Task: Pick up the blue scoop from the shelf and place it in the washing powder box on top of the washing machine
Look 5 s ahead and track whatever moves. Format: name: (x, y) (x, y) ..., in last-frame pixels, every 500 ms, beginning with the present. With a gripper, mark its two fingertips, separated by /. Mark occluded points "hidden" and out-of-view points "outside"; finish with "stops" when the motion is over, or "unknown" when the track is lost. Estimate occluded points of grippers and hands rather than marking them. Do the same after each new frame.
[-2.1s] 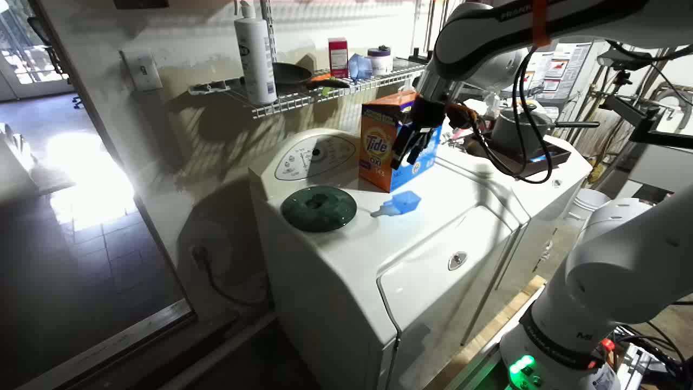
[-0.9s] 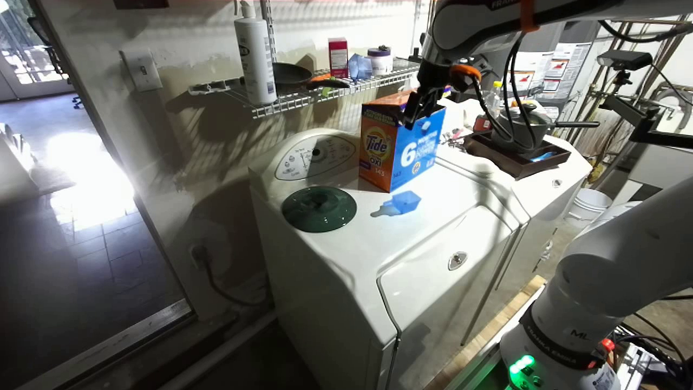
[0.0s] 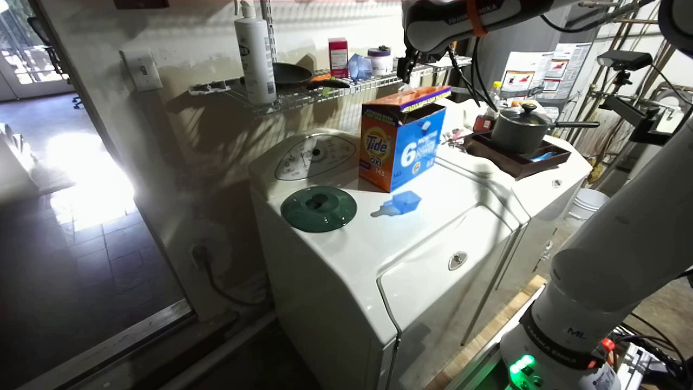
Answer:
gripper: (426, 59)/(409, 80) (422, 55)/(406, 76) (415, 43)/(398, 65) (405, 38)/(385, 57) (396, 39)/(375, 56) (385, 35)/(364, 51) (381, 38)/(359, 53) (374, 42)/(354, 56) (373, 46)/(352, 60) (371, 50)/(357, 60) (369, 53)/(359, 59)

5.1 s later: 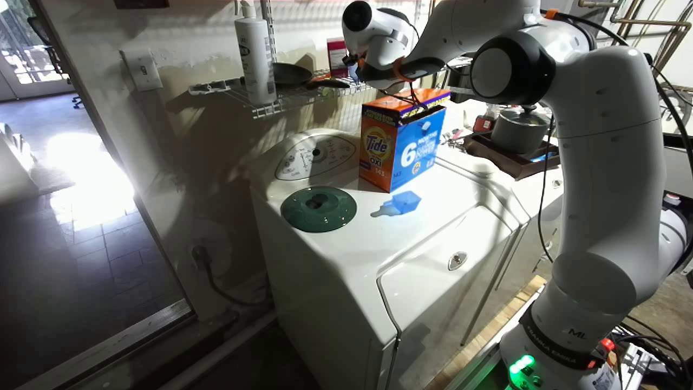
translucent blue scoop: (360, 68) (358, 67) (358, 66) hidden hidden hidden hidden hidden hidden (378, 57) (387, 65)
gripper: (367, 54)/(361, 58) (364, 54)/(364, 54) (367, 53)/(366, 53) (371, 41)/(370, 41) (370, 29)/(369, 30) (366, 12)/(366, 13) (373, 13)/(372, 13) (374, 23)/(373, 23) (373, 29)/(372, 29) (400, 24)/(399, 24) (401, 44)/(400, 44)

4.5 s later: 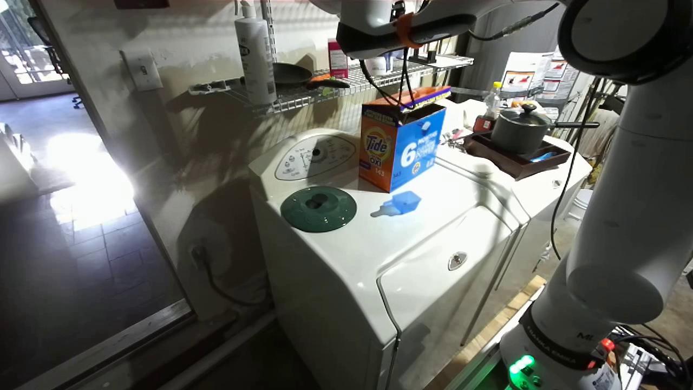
translucent blue scoop: (378, 57) (387, 65) (397, 73) (410, 84) (420, 98) (426, 112) (430, 121) (433, 124) (432, 120) (432, 116) (432, 114)
gripper: (401, 25)/(400, 25) (401, 45)/(400, 46) (401, 58)/(400, 59) (421, 67)/(420, 68) (431, 82)/(430, 82) (436, 97)/(436, 97) (440, 108)/(439, 109) (444, 108)/(443, 109) (444, 99)/(443, 100) stops

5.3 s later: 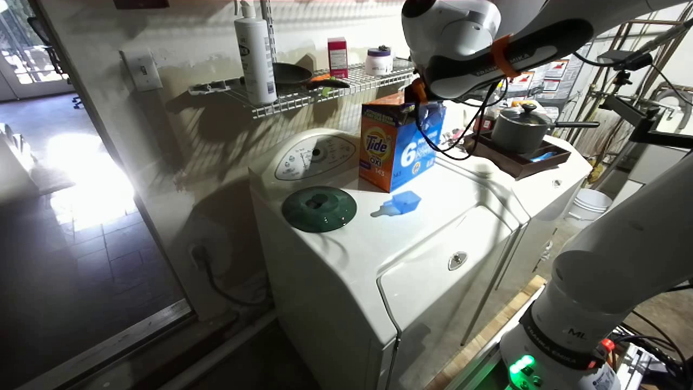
translucent blue scoop: (431, 113) (431, 110) (431, 104) hidden hidden hidden (437, 98) (436, 149) (437, 191) stops
gripper: (442, 98)/(441, 98) (443, 91)/(442, 91) (442, 81)/(442, 81) (441, 72)/(441, 72) (438, 76)/(437, 76) (439, 84)/(438, 84) (441, 86)/(437, 85) (445, 86)/(426, 82) (446, 88)/(420, 81) (437, 99)/(409, 94) (432, 106)/(403, 104)

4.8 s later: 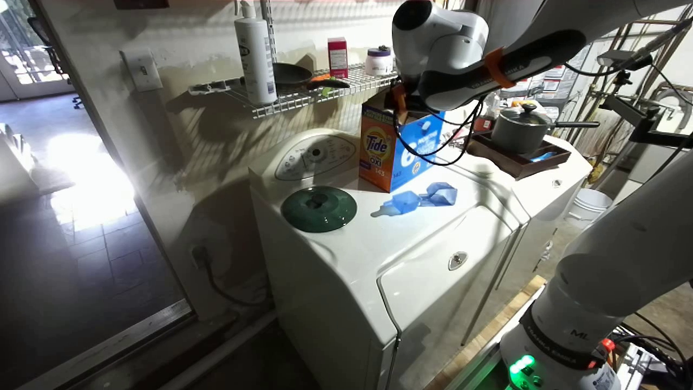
gripper: (433, 103)/(405, 100) (432, 111)/(403, 109) (428, 131)/(399, 125) (443, 167)/(414, 162) (456, 178)/(427, 174) (449, 180)/(423, 171) (442, 186)/(418, 176) (437, 191)/(413, 180) (434, 193)/(410, 182) (433, 201)/(410, 190) (441, 207)/(417, 198)

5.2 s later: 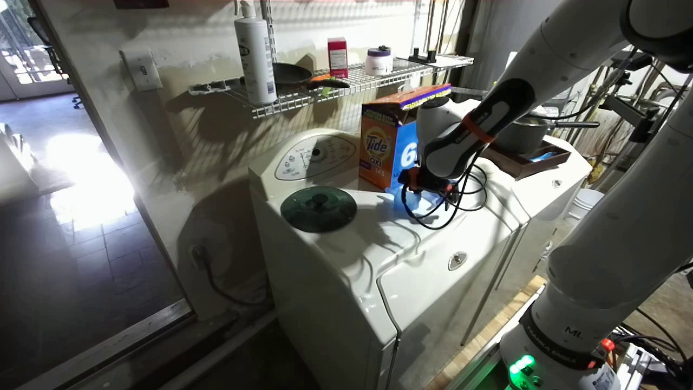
translucent blue scoop: (436, 195) (436, 195) (436, 195) (435, 195) (432, 194) (432, 165) (430, 148) (428, 139) (428, 139) (427, 131) (425, 118)
gripper: (445, 208)/(420, 200) (456, 203)/(429, 197) (455, 201)/(432, 197) (449, 203)/(439, 201) (447, 201)/(444, 200) (469, 177)/(465, 177) (467, 132)/(464, 133) (461, 121)/(458, 122) (451, 125)/(448, 125) (448, 120)/(445, 120) (431, 109)/(428, 109)

